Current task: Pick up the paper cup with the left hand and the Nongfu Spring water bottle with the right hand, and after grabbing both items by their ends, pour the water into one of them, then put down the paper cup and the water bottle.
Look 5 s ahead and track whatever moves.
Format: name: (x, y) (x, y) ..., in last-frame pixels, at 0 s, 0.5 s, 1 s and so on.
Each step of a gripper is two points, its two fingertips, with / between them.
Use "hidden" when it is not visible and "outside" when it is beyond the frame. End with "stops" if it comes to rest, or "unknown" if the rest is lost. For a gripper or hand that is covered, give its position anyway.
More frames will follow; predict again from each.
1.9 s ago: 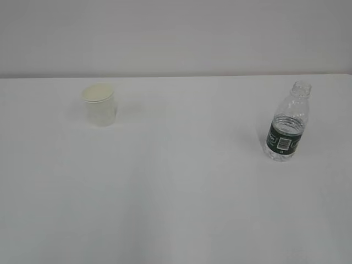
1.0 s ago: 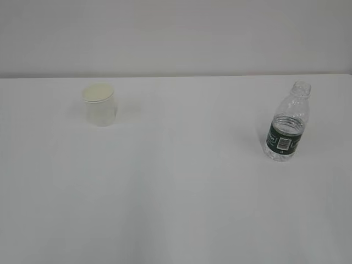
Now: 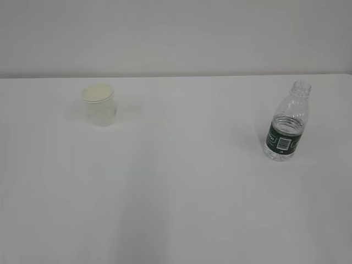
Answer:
robot's left gripper: outside outside outside outside outside outside/(8, 69) (34, 89)/(51, 87) (50, 108)/(67, 107) (64, 138)/(80, 141) (63, 138)/(84, 141) (61, 138)/(84, 141)
robot's right gripper: outside outside outside outside outside (338, 88)/outside (309, 121)/(339, 121) (305, 154)/(333, 153) (309, 155)/(341, 152) (287, 164)/(321, 160) (273, 151)/(305, 147)

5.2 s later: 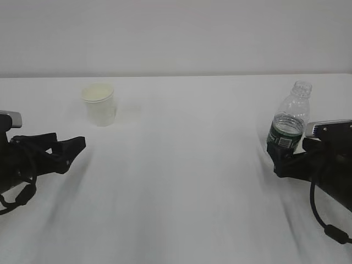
clear water bottle with green label: (288, 123) (288, 122) (288, 121) (288, 121) (288, 121) (288, 120) (287, 120) (292, 116) (303, 115) (300, 118) (296, 122)
robot's left gripper: (60, 137)/(84, 140) (60, 137)/(84, 140) (60, 137)/(83, 140) (60, 137)/(83, 140) (60, 137)/(83, 140) (60, 137)/(83, 140) (60, 137)/(83, 140) (60, 137)/(83, 140) (59, 137)/(82, 139) (57, 126)/(81, 127) (73, 123)/(96, 125)
robot's right gripper: (269, 146)/(301, 143) (265, 140)/(295, 136) (262, 134)/(291, 130) (262, 134)/(290, 131) (265, 134)/(288, 131) (266, 134)/(283, 132) (266, 134)/(282, 132) (271, 129)/(288, 125) (279, 130)/(297, 125) (279, 133)/(297, 128) (272, 136)/(289, 130)

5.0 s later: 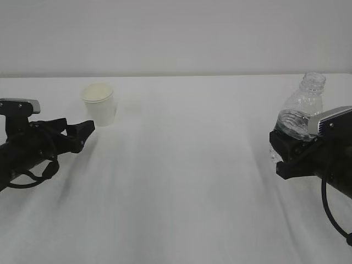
robot's left gripper: (72, 123)/(94, 125) (86, 119)/(106, 122) (91, 111)/(111, 116) (93, 112)/(112, 116) (96, 104)/(116, 109) (98, 98)/(117, 103) (101, 103)/(119, 108) (101, 103)/(119, 108) (103, 103)/(118, 107) (99, 102)/(114, 106) (109, 104)/(122, 111)

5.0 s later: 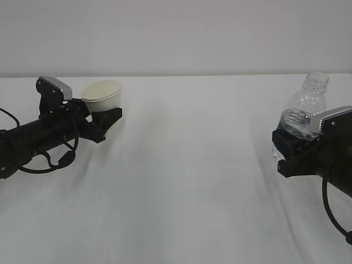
white paper cup: (104, 104) (139, 123) (166, 137) (192, 151) (207, 162) (208, 163) (208, 164) (208, 164) (212, 168) stops
clear water bottle with green label: (299, 121) (301, 120) (302, 120) (302, 120) (302, 120) (304, 122) (313, 119) (324, 113) (321, 94) (314, 105) (309, 107)
robot's left gripper: (110, 104)/(124, 112) (149, 123)/(160, 134) (177, 135)/(187, 149) (199, 151)/(209, 167) (212, 159)/(221, 179) (212, 161)/(221, 181) (212, 161)/(221, 181) (212, 162)/(221, 182) (217, 165)/(225, 186) stops
robot's right gripper: (275, 136)/(292, 130) (278, 135)/(295, 130) (279, 134)/(297, 129) (279, 135)/(297, 129) (279, 135)/(297, 129) (278, 133)/(296, 125) (286, 139)/(304, 132) (294, 128)/(314, 122) (291, 111)/(311, 105) (290, 122)/(308, 116) (288, 124)/(307, 115)

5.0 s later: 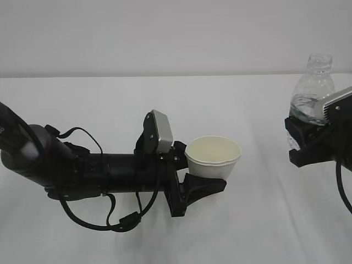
white paper cup: (212, 166) (223, 167) (226, 167) (228, 166) (230, 167) (239, 170) (243, 170) stops
clear water bottle with green label: (309, 107) (307, 110) (306, 113) (304, 115) (302, 117) (303, 118) (302, 116) (301, 115) (299, 117) (298, 116) (297, 114)
robot's left gripper: (215, 164)/(225, 184) (229, 165)/(239, 187) (229, 164)/(239, 185) (230, 165)/(240, 187) (232, 164)/(242, 185) (244, 173)/(254, 197) (246, 166)/(257, 188) (244, 167)/(256, 188) stops
robot's right gripper: (288, 124)/(307, 115) (289, 126)/(306, 113) (290, 127)/(305, 112) (290, 128)/(304, 112) (291, 126)/(303, 108) (296, 124)/(308, 106) (297, 122)/(307, 103) (297, 119)/(305, 99) (297, 119)/(304, 99) (297, 116)/(304, 96) (297, 114)/(304, 94)

